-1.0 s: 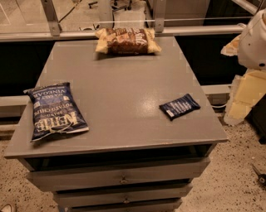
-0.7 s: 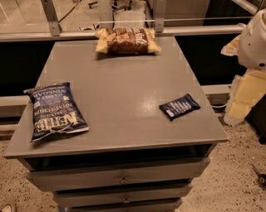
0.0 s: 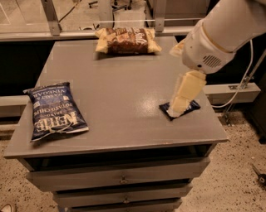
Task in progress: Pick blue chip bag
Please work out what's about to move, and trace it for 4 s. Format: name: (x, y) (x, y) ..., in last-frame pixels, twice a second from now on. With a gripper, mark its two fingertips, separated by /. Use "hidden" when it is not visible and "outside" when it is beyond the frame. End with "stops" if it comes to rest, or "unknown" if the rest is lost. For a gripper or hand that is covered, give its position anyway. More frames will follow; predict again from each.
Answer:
blue chip bag: (56, 111) (56, 111) (56, 111) (56, 111) (56, 111) (56, 112) (56, 106) (55, 96) (55, 87)
robot gripper: (173, 114)/(171, 53) (146, 107)/(147, 48) (117, 107)/(122, 51) (86, 110)/(96, 58) (57, 114)/(72, 67) (47, 118)/(62, 78) (46, 110)/(59, 80) (48, 98)/(58, 78) (51, 85)/(57, 75)

